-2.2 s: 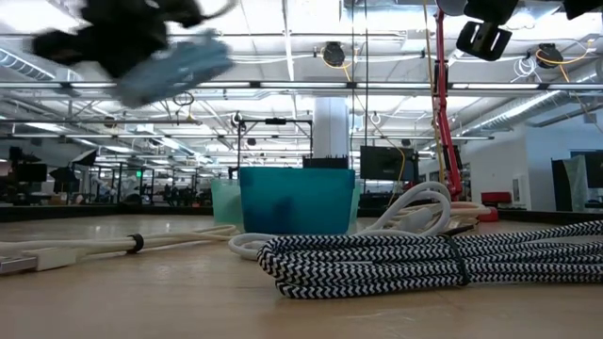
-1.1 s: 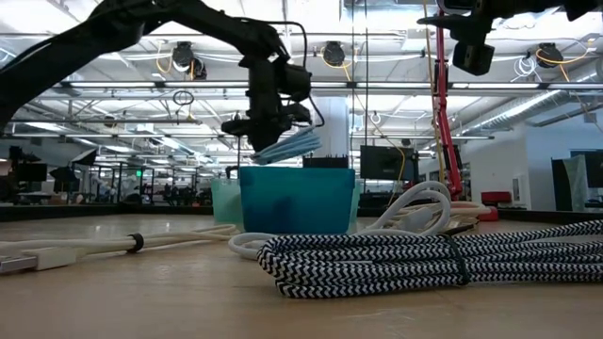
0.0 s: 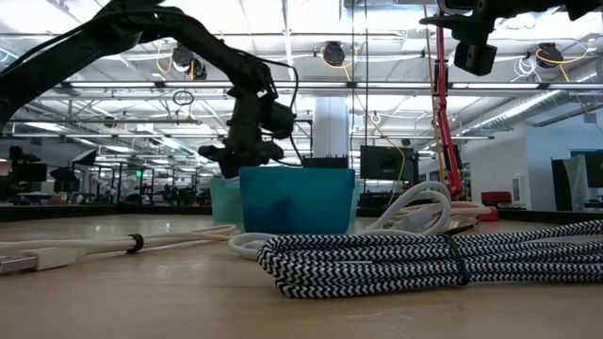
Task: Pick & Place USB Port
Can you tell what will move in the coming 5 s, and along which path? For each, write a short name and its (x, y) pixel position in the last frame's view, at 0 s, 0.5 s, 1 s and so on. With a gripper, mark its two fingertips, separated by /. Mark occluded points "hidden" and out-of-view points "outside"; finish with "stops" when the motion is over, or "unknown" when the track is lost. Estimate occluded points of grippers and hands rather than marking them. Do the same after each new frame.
light blue cable bundle: (259, 186) (249, 195) (245, 199) stops
mint green translucent bin: (285, 202) (273, 201) stops
robot's left gripper: (227, 191)/(230, 191) (220, 191)/(223, 192) (214, 189)/(224, 191) (230, 155)/(239, 155) (282, 84)/(289, 77) (346, 25)/(355, 12) (339, 17)/(353, 0) (307, 39)/(318, 25) (165, 103)/(172, 97) (158, 165)/(171, 162) (141, 231)/(158, 240)
robot's right gripper: outside/(422, 22) outside/(422, 22) outside/(422, 21) outside/(422, 20) outside/(422, 19) (470, 83)/(472, 102) (498, 136)/(504, 148) (497, 160)/(504, 167) (497, 153)/(505, 161) (535, 144)/(540, 154) (550, 140)/(552, 151)

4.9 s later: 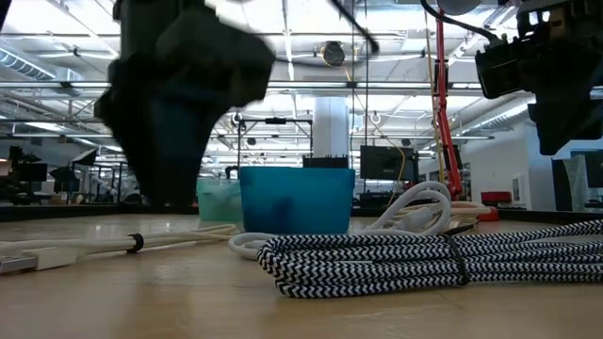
cream USB cable bundle: (113, 246) (115, 245) (258, 116) hidden hidden hidden hidden hidden hidden hidden hidden
robot's left gripper: (156, 208)/(177, 210) (130, 278)/(134, 282) (324, 52)/(325, 51) (318, 132)/(318, 132) (305, 198)/(305, 198) (306, 192)/(306, 192) (303, 184)/(313, 182) (309, 129)/(330, 118) (333, 9)/outside (334, 105)/(354, 84) (349, 120)/(361, 102)
robot's right gripper: (546, 141)/(549, 152) (551, 137)/(552, 149) (549, 136)/(550, 147) (545, 130)/(546, 142) (547, 125)/(546, 138) (555, 123)/(554, 136) (554, 122)/(553, 136) (553, 120)/(552, 134) (552, 108)/(549, 123) (556, 102)/(552, 118) (555, 102)/(552, 119)

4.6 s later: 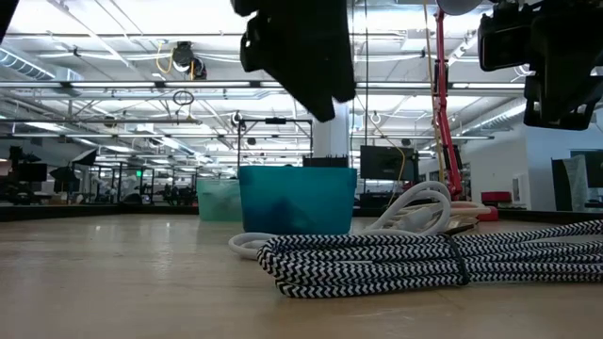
robot's left gripper: (333, 120)/(350, 103) (354, 130)/(368, 112) (338, 200)/(350, 197) (326, 237)/(338, 238) (335, 242)/(342, 243) (349, 238)/(351, 238) (399, 225)/(429, 210) (348, 225)/(366, 224) (349, 224)/(365, 225) (347, 236)/(355, 236) (337, 263)/(346, 264)
robot's right gripper: (556, 102)/(553, 118) (555, 102)/(552, 119) (549, 94)/(547, 112) (549, 93)/(546, 110) (547, 92)/(544, 109) (548, 92)/(545, 109) (556, 90)/(552, 108) stops

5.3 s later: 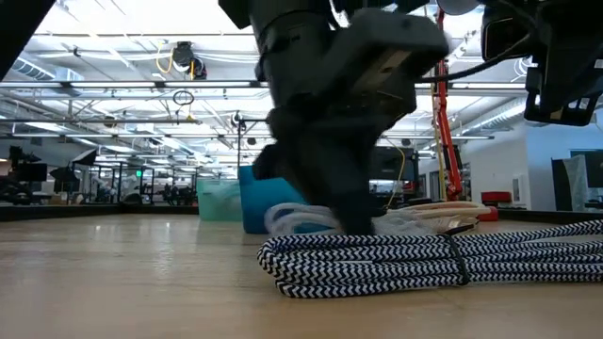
white cable bundle: (347, 225) (329, 175) (312, 125) (301, 144) (306, 173) (311, 178) (312, 181) hidden hidden hidden hidden
robot's left gripper: (357, 256)/(361, 255) (439, 82)/(444, 77) (343, 93)/(347, 91) (307, 154)/(310, 153) (320, 182)/(324, 180) (327, 179)/(330, 177) (333, 197)/(336, 195) (325, 202)/(348, 192) (324, 115)/(338, 104) (311, 46)/(323, 28) (271, 54)/(281, 37)
robot's right gripper: (556, 92)/(552, 109) (556, 92)/(553, 110) (556, 92)/(552, 110) (549, 93)/(546, 111) (549, 94)/(546, 111) (549, 93)/(546, 111) (549, 93)/(546, 110) (549, 93)/(546, 111) (545, 94)/(542, 111) (462, 119)/(467, 135) (459, 172)/(476, 182)

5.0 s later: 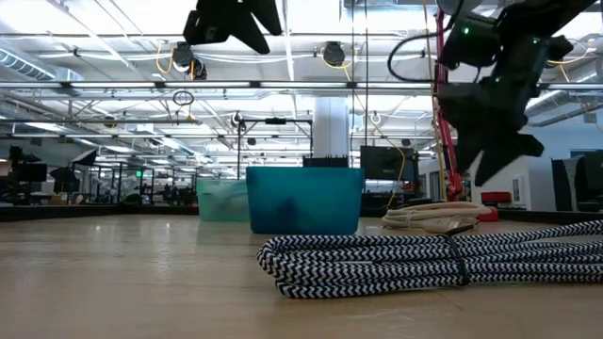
tan cable bundle: (436, 218) (434, 218) (434, 218) (449, 216) (388, 121) (337, 97) (311, 115) (309, 123) (298, 139) (287, 157) (294, 164)
robot's left gripper: (271, 54)/(281, 37) (265, 54)/(274, 37) (258, 46)/(267, 28) (259, 50)/(268, 33) (251, 56)/(260, 40) (214, 79)/(224, 69) (208, 79)/(219, 70) (201, 78)/(212, 70) (203, 78)/(214, 70) (197, 69)/(210, 59) (186, 61)/(198, 49)
robot's right gripper: (459, 172)/(476, 182) (458, 220)/(484, 226) (461, 225)/(481, 226) (462, 218)/(463, 218) (404, 129)/(404, 130) (356, 105)/(357, 106) (329, 133)/(329, 133) (327, 132)/(328, 132) (333, 145)/(334, 145) (310, 173)/(311, 173) (326, 179)/(327, 179)

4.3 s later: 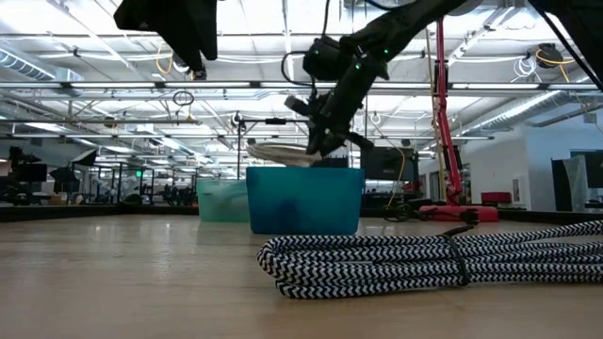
light blue cable bundle: (245, 199) (245, 199) (245, 199) (245, 199) (241, 198) (233, 196) stops
tan cable bundle: (285, 153) (292, 161) (299, 169) (304, 175) (300, 176) (292, 176) hidden hidden hidden hidden hidden
mint green translucent bin: (269, 201) (269, 201) (269, 201) (269, 201) (264, 201) (255, 201) stops
robot's left gripper: (204, 74)/(216, 65) (186, 61)/(198, 50) (186, 61)/(199, 50) (179, 59)/(191, 48) (170, 64)/(182, 54) (174, 63)/(185, 54) (177, 64)/(188, 54) (196, 79)/(209, 72) (189, 79)/(202, 72) (170, 73)/(183, 65) (163, 70)/(176, 62)
robot's right gripper: (311, 163)/(312, 164) (323, 178)/(324, 178) (319, 175)/(320, 175) (332, 175)/(333, 175) (328, 177)/(329, 177) (321, 192)/(327, 194) (323, 164)/(332, 167) (301, 141)/(305, 143) (284, 155)/(284, 155) (278, 156)/(278, 156) (270, 164)/(270, 164)

